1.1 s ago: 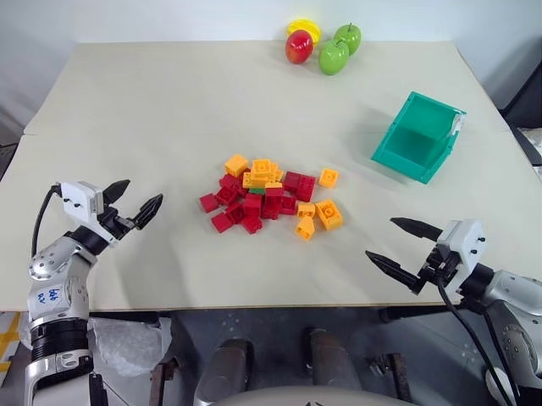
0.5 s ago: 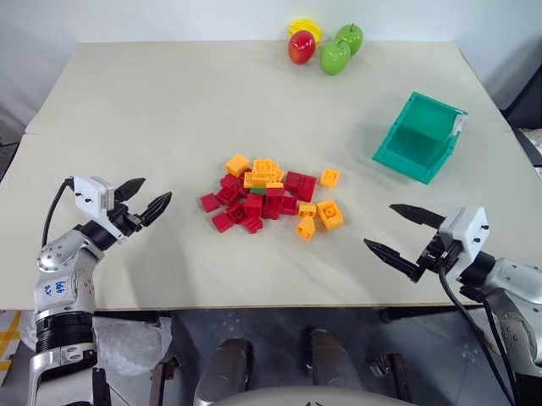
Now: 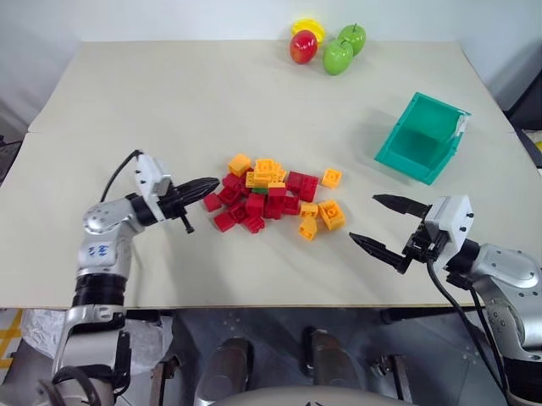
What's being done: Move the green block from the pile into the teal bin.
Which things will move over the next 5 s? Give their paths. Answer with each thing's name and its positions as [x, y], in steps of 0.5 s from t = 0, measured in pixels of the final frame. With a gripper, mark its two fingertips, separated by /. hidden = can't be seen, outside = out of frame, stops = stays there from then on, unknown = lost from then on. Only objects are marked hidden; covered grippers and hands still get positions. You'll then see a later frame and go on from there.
green block: [258, 187] [259, 186] [260, 186] [259, 186] [260, 185] [261, 184] [265, 177] [271, 169] [289, 171] [358, 217] [372, 226]
stacked orange blocks: [261, 173] [281, 179] [310, 188] [310, 188] [310, 188] [310, 188] [313, 190] [318, 192] [321, 194] hidden hidden
red and orange block: [274, 193] [279, 198] [284, 214] [280, 226] stops
red block: [253, 206] [255, 207] [257, 210] [257, 209] [260, 209] [262, 208] [261, 217] [262, 229] [263, 238] stops
long orange block: [269, 172] [269, 172] [269, 172] [269, 172] [269, 172] [269, 172] [272, 169] [276, 166] [279, 164] [274, 162] [274, 162]
left gripper: [217, 178]/[219, 182] [255, 170]/[259, 173] [256, 179]/[259, 183] [224, 167]/[230, 174] [236, 165]/[249, 182] [249, 162]/[268, 189] [254, 158]/[271, 185] [265, 153]/[278, 178] [289, 158]/[297, 184] [369, 202]/[365, 236] [317, 183]/[315, 220]
right gripper: [373, 196]/[349, 233] [369, 197]/[345, 233] [368, 197]/[343, 233] [367, 193]/[343, 229] [366, 192]/[341, 228] [365, 192]/[340, 227] [370, 192]/[345, 226] [375, 191]/[349, 225] [386, 191]/[359, 225] [426, 200]/[390, 232] [423, 209]/[390, 239]

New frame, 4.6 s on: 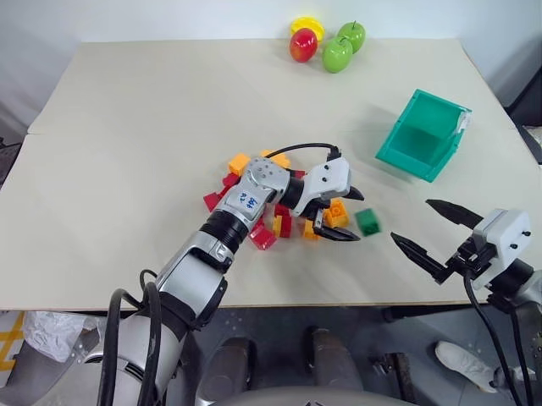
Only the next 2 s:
green block: [368, 222] [374, 227] [379, 230] [410, 177] [442, 124]
left gripper: [364, 199]/[360, 239] [305, 179]/[304, 216] [257, 163]/[257, 200] [268, 155]/[274, 191] [280, 146]/[291, 181]
right gripper: [426, 200]/[390, 233] [422, 211]/[390, 241] [410, 211]/[383, 239] [429, 166]/[409, 184] [448, 121]/[435, 128]

